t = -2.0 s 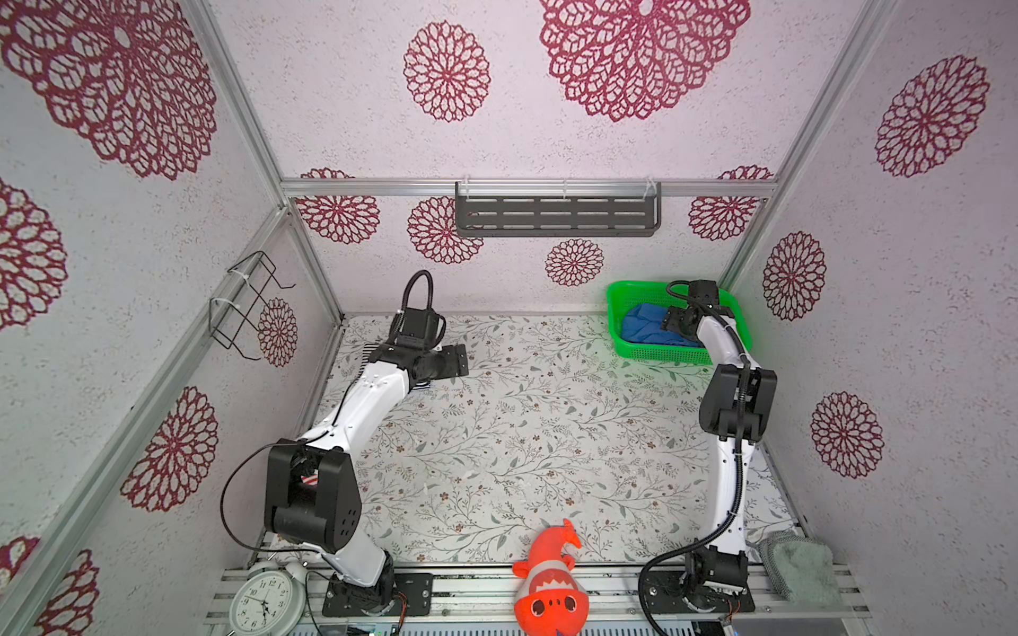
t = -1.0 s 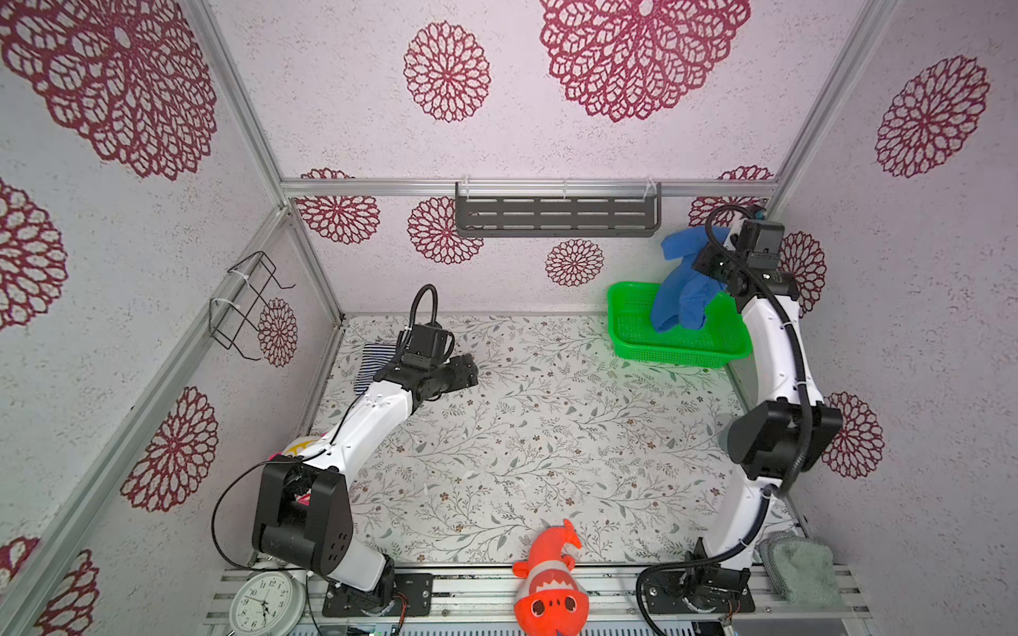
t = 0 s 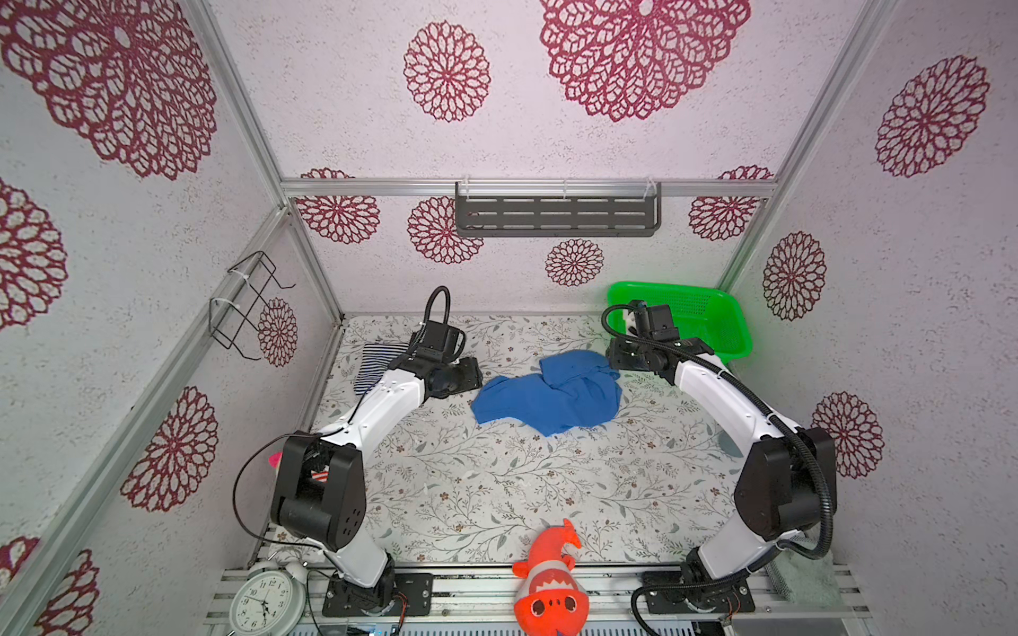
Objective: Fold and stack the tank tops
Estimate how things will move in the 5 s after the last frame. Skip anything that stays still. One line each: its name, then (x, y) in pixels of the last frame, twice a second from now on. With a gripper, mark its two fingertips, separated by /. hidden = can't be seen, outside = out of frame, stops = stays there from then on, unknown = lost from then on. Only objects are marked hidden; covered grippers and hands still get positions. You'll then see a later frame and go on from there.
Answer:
blue tank top: (553, 396) (553, 396) (553, 397) (551, 393) (540, 387) (531, 381) (530, 380) (530, 380) (529, 381) (532, 379) (560, 385)
robot's left gripper: (460, 383)/(483, 377) (481, 406)/(500, 402) (478, 416)/(492, 412) (466, 392)/(467, 392) (447, 364)/(448, 364) (439, 334)/(460, 331) (459, 386)/(476, 382) (469, 386)/(480, 382) (481, 382)/(481, 382) (472, 350)/(473, 350) (494, 373)/(499, 372)
robot's right gripper: (606, 353)/(624, 354) (574, 379)/(588, 377) (546, 381)/(562, 378) (572, 368)/(573, 368) (607, 365)/(608, 365) (620, 364)/(623, 364) (586, 386)/(602, 386) (577, 379)/(593, 379) (547, 380)/(557, 380) (579, 356)/(580, 356) (624, 346)/(625, 346)

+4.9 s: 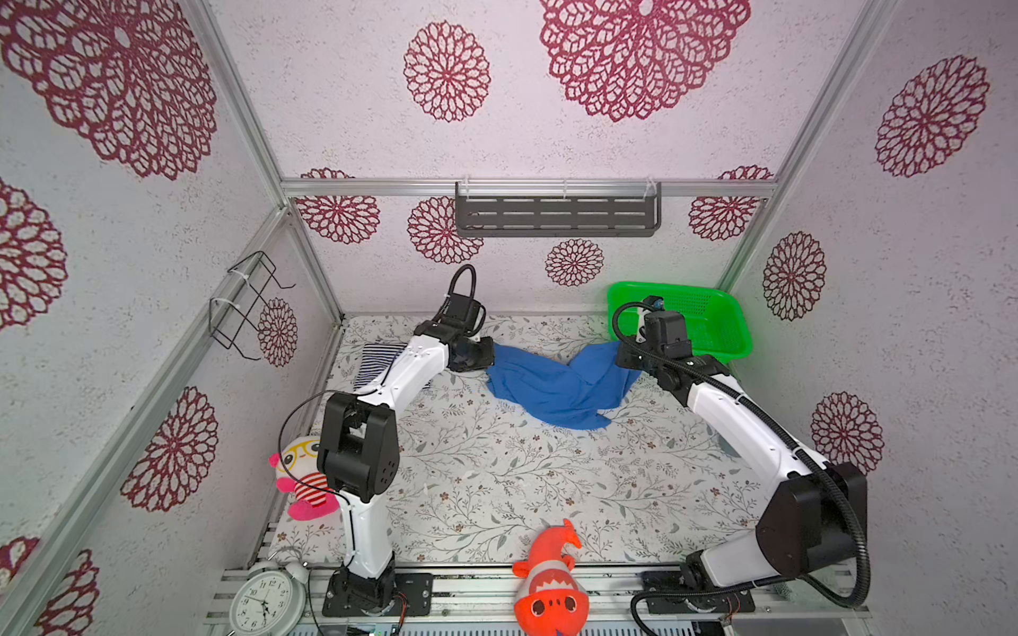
blue tank top: (562, 385) (554, 388) (533, 402) (533, 402) (533, 392) (533, 342) (530, 327) (509, 316) (518, 285) (514, 321) (506, 346)
robot's left gripper: (487, 362)/(490, 361) (511, 376)/(519, 375) (456, 380)/(462, 377) (488, 429)/(507, 423) (504, 434)/(504, 434) (498, 314)/(499, 314) (469, 261)/(470, 261) (455, 236)/(456, 236) (434, 227)/(435, 227) (435, 233)/(437, 234) (434, 259)/(435, 259)
robot's right gripper: (624, 345)/(625, 345) (601, 357)/(601, 357) (516, 381)/(528, 377) (603, 401)/(621, 403) (595, 418)/(602, 419) (603, 342)/(604, 342) (636, 304)/(637, 304) (619, 289)/(619, 289) (631, 257)/(632, 256) (655, 260)/(656, 259) (619, 285)/(620, 285)

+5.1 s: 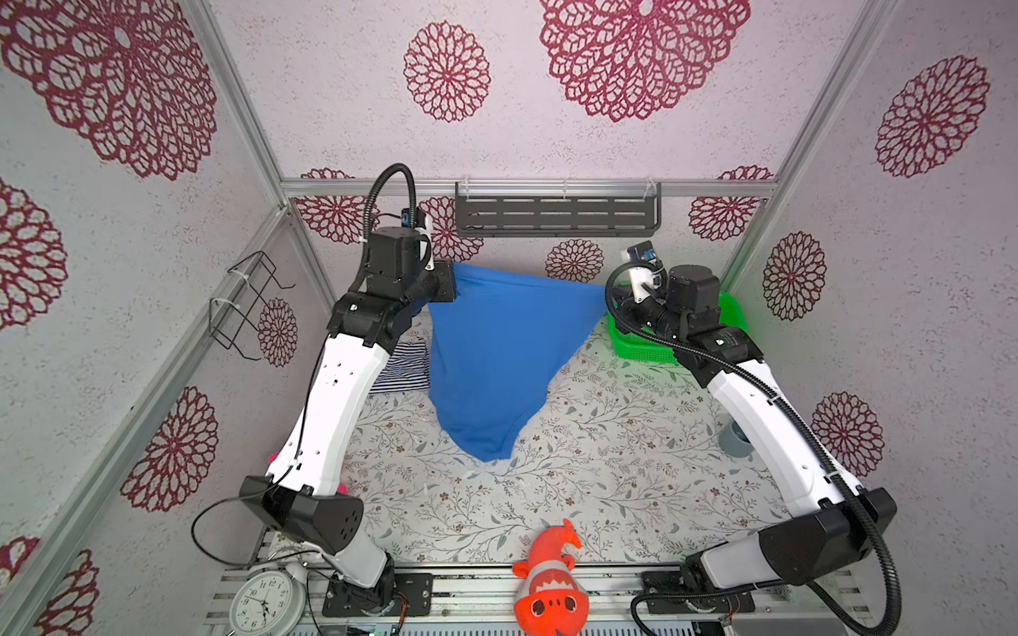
blue tank top: (504, 350) (521, 357) (522, 385) (508, 397) (506, 409) (509, 413) (507, 415) (505, 420) (509, 420) (512, 423) (519, 429)
robot's left gripper: (442, 267)/(443, 267) (465, 314)/(466, 314) (426, 317)/(427, 317) (441, 300)/(442, 300) (445, 319)/(473, 319) (451, 370)/(466, 366) (474, 382)/(483, 379) (484, 349)/(497, 347) (473, 381)/(488, 379) (463, 452)/(477, 450) (443, 421)/(456, 419)
robot's right gripper: (614, 290)/(615, 289) (608, 337)/(609, 337) (614, 350)/(615, 350) (604, 333)/(604, 333) (590, 339)/(601, 338) (571, 379)/(581, 377) (583, 402)/(591, 402) (578, 437)/(589, 438) (601, 407)/(613, 407) (615, 410)/(626, 411) (620, 461)/(633, 463)

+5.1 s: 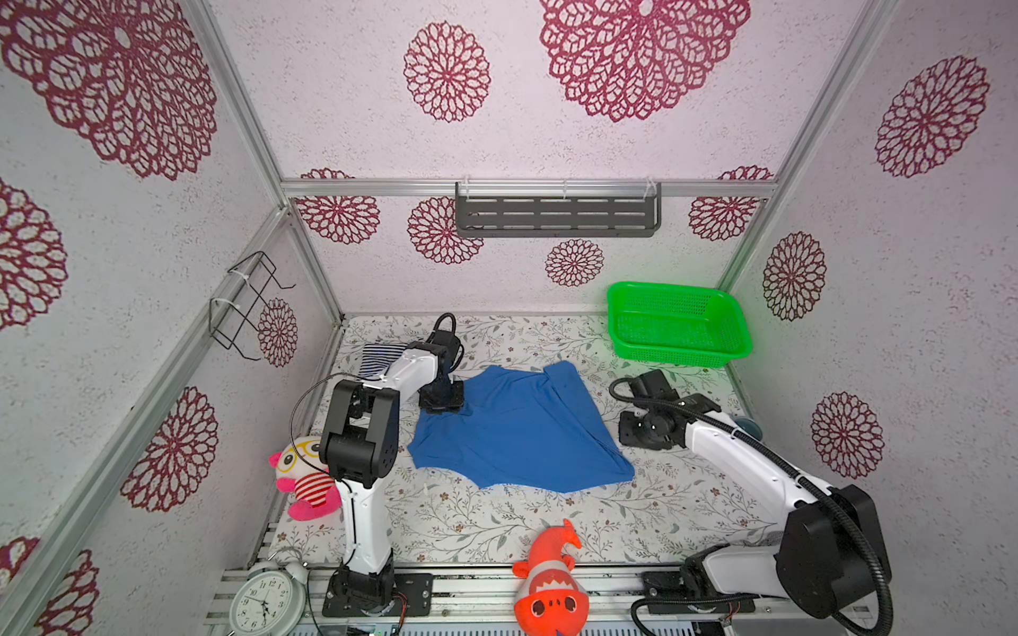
robot's left gripper: (442, 412)/(455, 412) (458, 415)/(471, 413) (445, 435)/(458, 432) (428, 442)/(440, 438) (423, 446)/(435, 441) (448, 367)/(460, 364) (489, 375)/(499, 373) (491, 370)/(491, 370) (466, 367)/(467, 367) (498, 357)/(513, 358) (509, 366)/(509, 366)
robot's right gripper: (622, 436)/(636, 438) (576, 377)/(606, 377) (549, 359)/(578, 357) (559, 373)/(587, 371) (617, 359)/(647, 363) (568, 408)/(590, 409) (564, 398)/(582, 403) (589, 392)/(589, 392) (625, 380)/(647, 380) (627, 383)/(647, 385) (616, 397)/(632, 399)

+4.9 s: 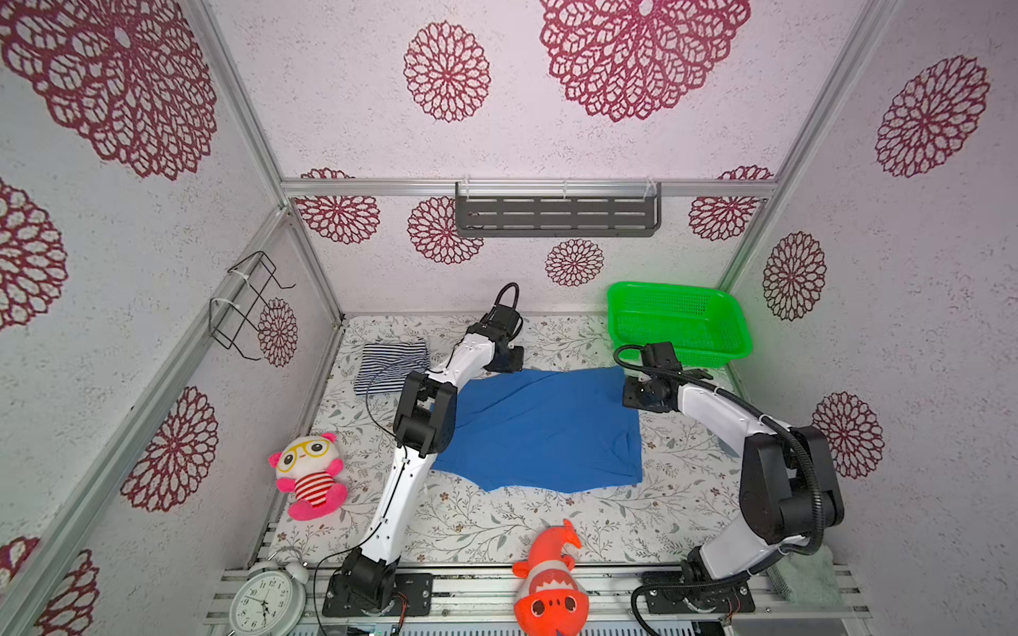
blue tank top: (533, 429) (525, 418) (522, 409) stops
robot's left gripper: (510, 367)/(511, 367) (484, 353)/(484, 353) (449, 357)/(469, 353) (458, 402)/(477, 399) (469, 427)/(485, 423) (457, 416)/(470, 411) (452, 409)/(464, 404) (440, 407)/(458, 403) (461, 469)/(477, 465) (472, 466)/(486, 462) (474, 468)/(486, 465)
robot's right gripper: (623, 397)/(640, 400) (589, 388)/(599, 389) (576, 366)/(595, 370) (632, 405)/(647, 408) (613, 432)/(635, 438) (600, 433)/(616, 438) (610, 448)/(623, 454) (617, 457)/(627, 461) (619, 459)/(632, 465) (615, 468)/(628, 475) (611, 462)/(621, 468)

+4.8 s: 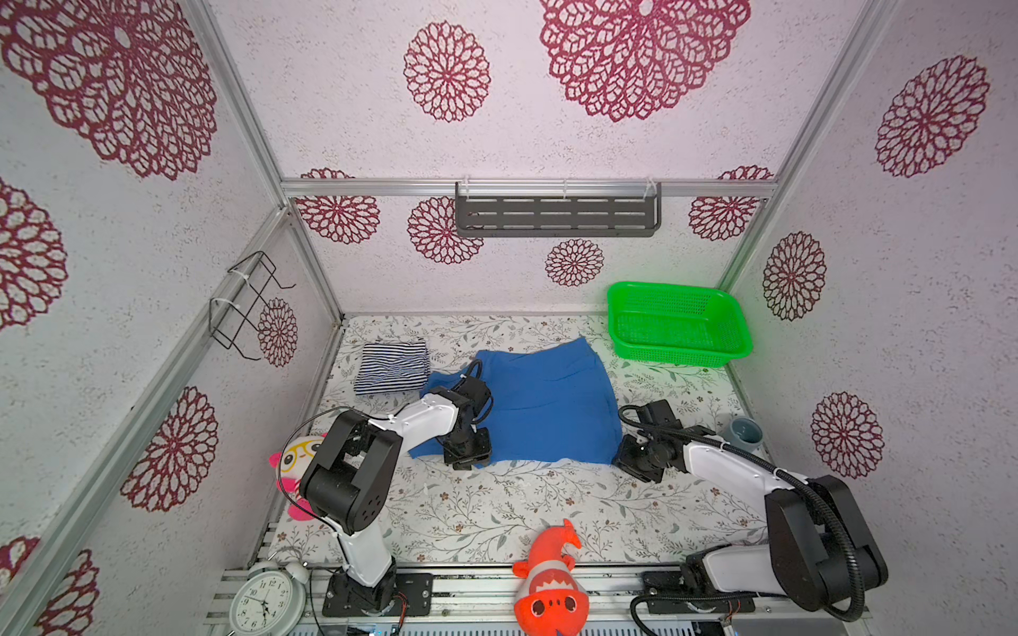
robot's left gripper: (472, 469)/(487, 465) (481, 467)/(481, 466) (475, 489)/(476, 489) (471, 477)/(472, 477) (468, 438)/(469, 438) (452, 421)/(471, 424) (414, 463)/(436, 463) (431, 463)/(436, 463) (455, 427)/(471, 425) (487, 433)/(503, 432) (498, 432)/(499, 432)
robot's right gripper: (612, 463)/(624, 470) (619, 468)/(620, 468) (629, 480)/(629, 480) (631, 474)/(632, 475) (633, 440)/(633, 440) (625, 411)/(632, 412) (626, 414)/(638, 415) (623, 412)/(635, 414) (621, 410)/(633, 412) (617, 409)/(631, 413) (614, 414)/(626, 417)

